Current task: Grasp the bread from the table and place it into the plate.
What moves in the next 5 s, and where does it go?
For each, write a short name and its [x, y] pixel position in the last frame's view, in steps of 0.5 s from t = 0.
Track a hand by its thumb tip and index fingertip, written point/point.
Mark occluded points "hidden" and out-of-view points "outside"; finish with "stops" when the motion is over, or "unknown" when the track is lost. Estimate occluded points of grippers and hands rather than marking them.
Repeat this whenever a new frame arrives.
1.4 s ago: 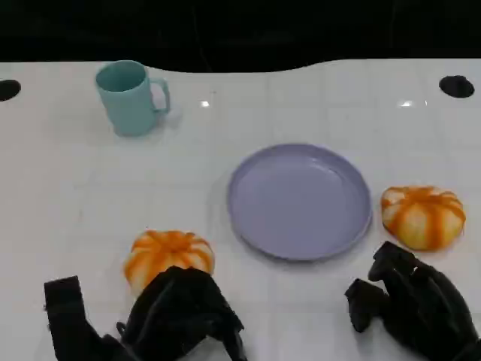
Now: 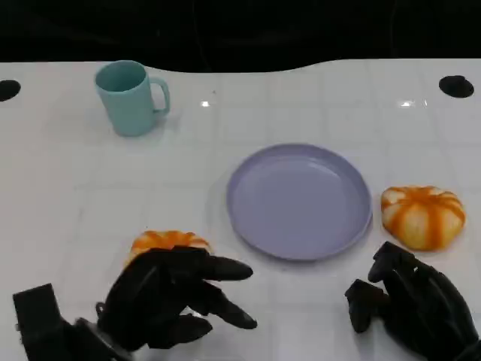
orange striped bread roll: [169, 263] [169, 263] [169, 263] [170, 263] [171, 260] [174, 254] [173, 260] [174, 261] [179, 260] [184, 262] [187, 243]
hand on the left: [211, 327]/[252, 272] [203, 313]/[230, 210] [188, 303]/[210, 177] [181, 295]/[194, 219] [177, 287]/[185, 243] [188, 272]/[187, 235] [184, 262]/[183, 242] [183, 263]/[183, 243] [177, 285]/[187, 247] [163, 299]/[189, 249] [171, 287]/[193, 231]

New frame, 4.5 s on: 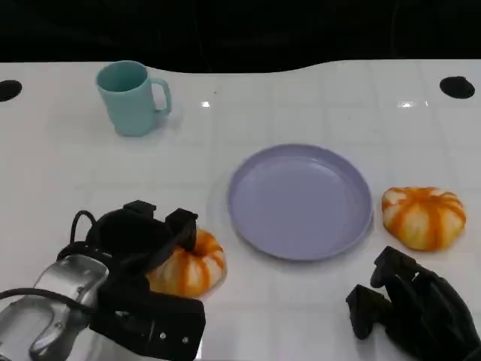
orange striped bread roll: [184, 262] [187, 243] [185, 248] [190, 240] [208, 213] [225, 185] [256, 177] [287, 182] [285, 186] stops
hand on the left: [163, 299]/[189, 249] [171, 287]/[193, 231] [178, 280]/[189, 238] [189, 263]/[194, 230] [203, 233]/[210, 200] [218, 202]/[226, 169] [254, 195]/[257, 160] [293, 204]/[291, 161] [283, 213]/[303, 144] [272, 219]/[289, 153] [231, 248]/[251, 221]

